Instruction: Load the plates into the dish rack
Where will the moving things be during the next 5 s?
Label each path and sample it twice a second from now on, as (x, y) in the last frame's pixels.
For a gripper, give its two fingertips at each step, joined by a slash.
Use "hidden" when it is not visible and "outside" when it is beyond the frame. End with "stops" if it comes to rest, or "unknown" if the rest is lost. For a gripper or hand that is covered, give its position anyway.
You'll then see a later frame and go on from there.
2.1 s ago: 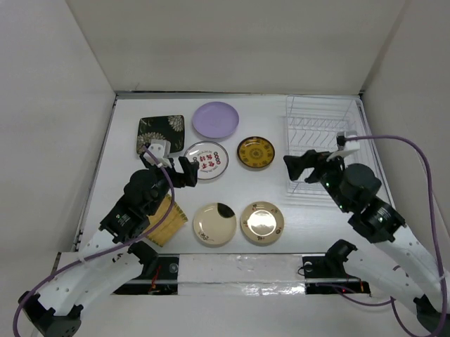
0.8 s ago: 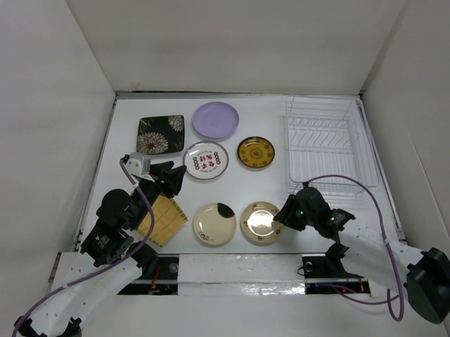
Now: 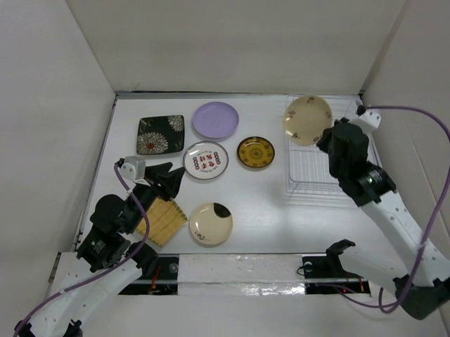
cream plate with small motifs: (307, 121) hidden hidden hidden hidden (351, 129) (351, 129) (351, 129) hidden hidden hidden
white plate with red characters: (206, 160) (206, 160) (206, 160) (206, 160) (206, 160) (206, 160) (206, 161) (231, 150) (326, 88) hidden hidden
robot's right gripper: (328, 129)/(328, 129) (388, 113)/(388, 113) (384, 112)/(384, 112) (363, 119)/(375, 120) (308, 93)/(308, 93) (226, 160)/(235, 162) (221, 166)/(223, 167) (231, 157)/(231, 157) (358, 104)/(358, 104) (376, 106)/(376, 106) (364, 114)/(364, 114)

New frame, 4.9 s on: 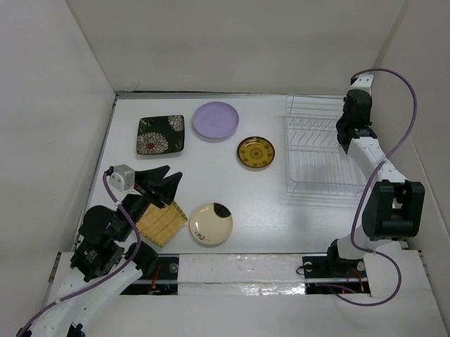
woven bamboo plate: (161, 218) (161, 218) (161, 218) (161, 218) (157, 215) (303, 82) (335, 120) (345, 116) (337, 125) stops
robot's left gripper: (170, 166)/(181, 171) (170, 165)/(181, 171) (166, 163)/(168, 164) (153, 160)/(160, 161) (151, 161)/(159, 161) (147, 164)/(156, 165) (152, 166)/(161, 169) (152, 167)/(162, 170) (152, 167)/(162, 171) (159, 166)/(165, 168) (208, 161)/(211, 162)
robot's right gripper: (366, 111)/(366, 111) (353, 110)/(362, 112) (216, 147)/(223, 145) (172, 200)/(183, 196) (164, 199)/(164, 199) (312, 90)/(312, 90) (353, 115)/(353, 115) (365, 104)/(365, 104) (346, 114)/(346, 114) (335, 105)/(336, 105) (282, 145)/(284, 145)

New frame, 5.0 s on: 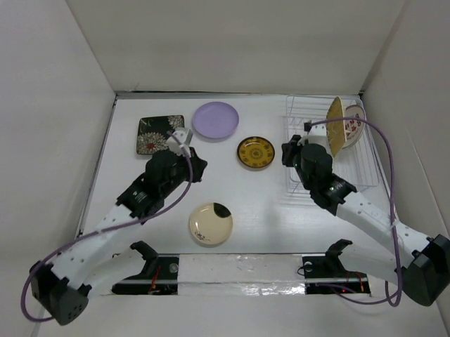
yellow plate with brown rim: (255, 152) (255, 152) (259, 152) (239, 149) (226, 163) (225, 163) (294, 114) hidden hidden hidden hidden
robot's left gripper: (204, 162)/(207, 162) (236, 161)/(245, 160) (243, 151)/(245, 151) (218, 151)/(220, 150) (202, 163)/(204, 163) (196, 172)/(202, 172) (171, 167)/(188, 173) (175, 176)/(192, 181) (173, 175)/(191, 181) (178, 175)/(193, 179) (193, 181)/(195, 181)
robot's right gripper: (284, 143)/(285, 143) (276, 163)/(281, 163) (276, 166)/(281, 165) (263, 169)/(280, 167) (244, 173)/(257, 167) (238, 171)/(238, 171) (311, 107)/(311, 107) (338, 111)/(338, 111) (339, 116)/(339, 116) (328, 123)/(336, 123) (288, 128)/(288, 128)

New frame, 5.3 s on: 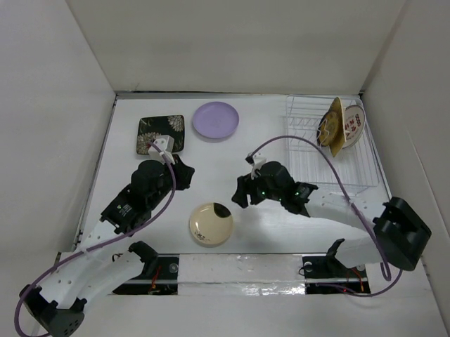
cream plate with dark patch: (211, 224) (213, 213) (263, 156) (334, 95) hidden (321, 127) stops
purple plate: (215, 120) (215, 120) (215, 120) (215, 120) (215, 120) (215, 120) (215, 120) (215, 121) (215, 125) (243, 92) hidden
robot's left gripper: (190, 169)/(193, 169) (187, 165)/(191, 165) (176, 170)/(185, 171) stops
robot's right gripper: (232, 197)/(244, 191) (221, 217)/(222, 216) (268, 124)/(268, 124) (346, 111)/(346, 111) (337, 115)/(337, 115) (298, 100)/(298, 100) (232, 121)/(245, 124) (237, 126)/(237, 126) (235, 129)/(235, 129) (250, 100)/(250, 100) (344, 95)/(344, 95)

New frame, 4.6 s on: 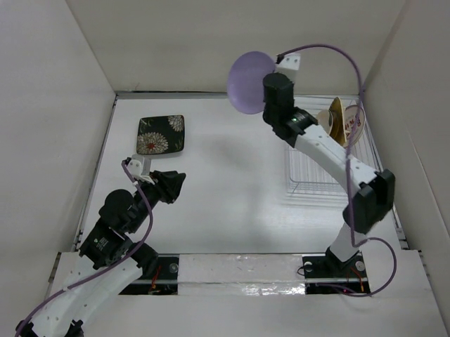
purple plate: (252, 82) hidden (324, 105) (328, 103) hidden (316, 122) stops
black square floral plate: (161, 135) (161, 135) (161, 135) (161, 135) (161, 135) (161, 135) (161, 135) (161, 135) (164, 133) (168, 142) (176, 156)
robot's left gripper: (177, 171)/(185, 173) (179, 172)/(186, 174) (178, 173)/(185, 175) (179, 173)/(186, 175) (181, 172)/(190, 174) (186, 159)/(195, 159) (143, 157)/(147, 150) (139, 160)/(146, 145) (144, 149)/(145, 145) (149, 155)/(149, 153) (156, 174)/(156, 172)
robot's right gripper: (279, 85)/(279, 85) (345, 97)/(345, 97) (340, 103)/(340, 103) (343, 101)/(343, 101) (314, 115)/(330, 111) (289, 133)/(289, 133) (260, 162)/(265, 160) (250, 170)/(255, 167) (251, 169)/(256, 166) (247, 170)/(258, 165) (214, 170)/(232, 165)

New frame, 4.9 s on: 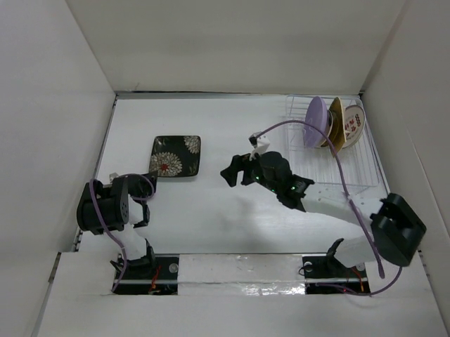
black square floral plate: (175, 156) (179, 154) (183, 150) (190, 146) (258, 117) (302, 93) (305, 101) (301, 119) (304, 120) (307, 124) (303, 130)
robot's left gripper: (155, 172)/(155, 170) (159, 177)/(159, 175) (156, 162)/(156, 160) (160, 163)/(160, 162) (169, 150)/(176, 149) (183, 164)/(196, 170) (182, 169)/(197, 175) stops
robot's right gripper: (221, 171)/(238, 166) (206, 164)/(223, 165) (199, 159)/(213, 161) (198, 150)/(199, 150) (266, 116)/(268, 116) (320, 93)/(322, 93) (318, 102)/(320, 102) (310, 116)/(312, 116) (315, 118)/(317, 118) (316, 125)/(318, 125) (308, 114)/(319, 114)

